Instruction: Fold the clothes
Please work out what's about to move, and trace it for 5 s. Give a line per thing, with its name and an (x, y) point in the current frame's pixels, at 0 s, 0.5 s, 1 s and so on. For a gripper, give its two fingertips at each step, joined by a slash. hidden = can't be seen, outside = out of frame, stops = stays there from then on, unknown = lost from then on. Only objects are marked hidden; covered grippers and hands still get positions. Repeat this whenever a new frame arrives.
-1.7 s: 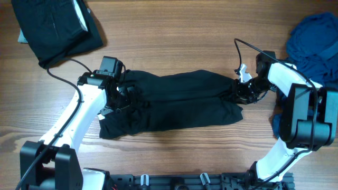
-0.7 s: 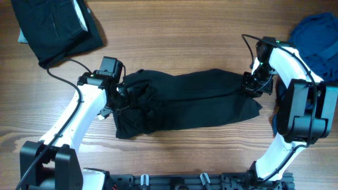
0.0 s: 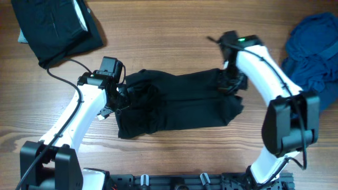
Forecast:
black shirt with white logo: (177, 102) (173, 102) (169, 103) (167, 103) (167, 103) (167, 103) (167, 103) (168, 103) (171, 103) (170, 104) (164, 102)
robot's left gripper: (109, 113)/(133, 104) (109, 114)/(133, 104) (109, 114)/(133, 104) (105, 114)/(129, 103) (98, 103)/(119, 89) (108, 113)/(125, 101) (109, 108)/(125, 96) (125, 102)/(140, 93) (132, 106)/(144, 100) (136, 108)/(136, 108) (122, 99)/(122, 99)
robot's right gripper: (226, 94)/(227, 94) (190, 98)/(195, 98) (183, 100)/(192, 100) (192, 81)/(215, 85) (196, 79)/(220, 82) stops

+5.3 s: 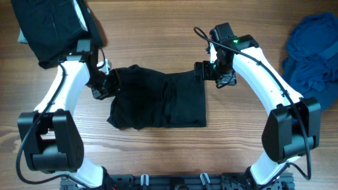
black shirt with white logo: (158, 98) (174, 100) (190, 102) (188, 100) (175, 97) (161, 94) (156, 92) stops
robot's left gripper: (121, 92)/(121, 92) (156, 87)/(156, 87) (186, 96)/(187, 96) (173, 95)/(173, 95) (117, 84)/(118, 84) (124, 73)/(124, 73) (157, 82)/(173, 77) (137, 84)/(161, 78) (73, 81)/(97, 61) stops
robot's right gripper: (196, 80)/(221, 82) (207, 78)/(232, 83) (227, 67)/(250, 77) (226, 68)/(249, 77) (226, 68)/(249, 77) (226, 68)/(249, 78) (226, 69)/(249, 78) (222, 67)/(243, 75) (176, 65)/(182, 65) (156, 81)/(157, 81) (173, 67)/(174, 67)

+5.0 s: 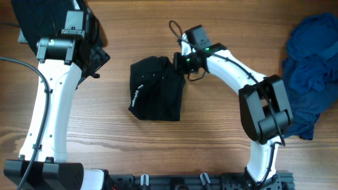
robot's left gripper: (73, 81)/(97, 61) (77, 82)/(100, 64) (70, 83)/(93, 64) (56, 89)/(76, 68) (56, 89)/(77, 68) (56, 89)/(77, 68) (56, 90)/(77, 69) (56, 89)/(77, 68) (56, 89)/(77, 68) (61, 87)/(83, 68) (62, 86)/(83, 67)
robot's right gripper: (173, 67)/(174, 67) (180, 64)/(180, 64) (154, 105)/(164, 103) (155, 115)/(170, 113) (155, 117)/(163, 115) (156, 116)/(157, 116) (180, 105)/(180, 105) (181, 95)/(181, 95) (191, 109)/(194, 108) (164, 98)/(179, 95) (154, 104)/(159, 102)

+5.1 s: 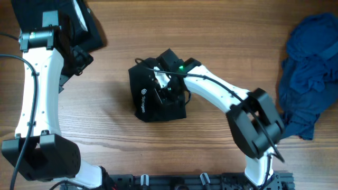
black shirt with white logo: (158, 90) (166, 91) (166, 91) (166, 91) (166, 91) (166, 91) (161, 94) (149, 96) (141, 98) stops
robot's left gripper: (62, 86)/(83, 67) (61, 86)/(83, 66) (65, 84)/(88, 65) (73, 80)/(97, 63) (78, 78)/(103, 62) stops
robot's right gripper: (157, 107)/(160, 106) (178, 106)/(183, 105) (171, 73)/(196, 70) (207, 54)/(219, 55) (193, 69)/(201, 70) (185, 86)/(185, 86) (176, 92)/(176, 92) (165, 93)/(165, 93) (154, 94)/(167, 94) (170, 73)/(183, 75) (166, 75)/(175, 77)

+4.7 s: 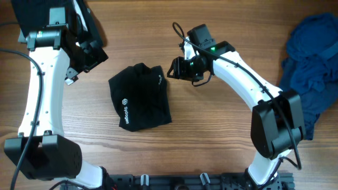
robot's right gripper: (169, 75)/(180, 77) (162, 79)/(172, 81) (160, 84)/(169, 87) (159, 85)/(169, 88) (164, 83)/(174, 86) (158, 87)/(166, 89) (163, 90)/(167, 91) (166, 89)/(166, 89) (166, 85)/(168, 85) stops

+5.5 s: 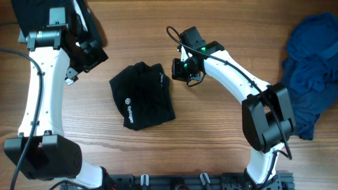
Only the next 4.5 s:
black shirt with white logo: (143, 96) (143, 96) (143, 96) (143, 96) (143, 96) (143, 96) (145, 96) (149, 94) stops
robot's right gripper: (175, 77)/(175, 77) (169, 77)/(178, 78) (167, 76)/(175, 78) (164, 79)/(172, 80) (166, 81)/(168, 82) (167, 82)/(167, 82) (170, 79)/(171, 79) (180, 72)/(180, 72) (178, 73)/(191, 73) (170, 78)/(177, 78)

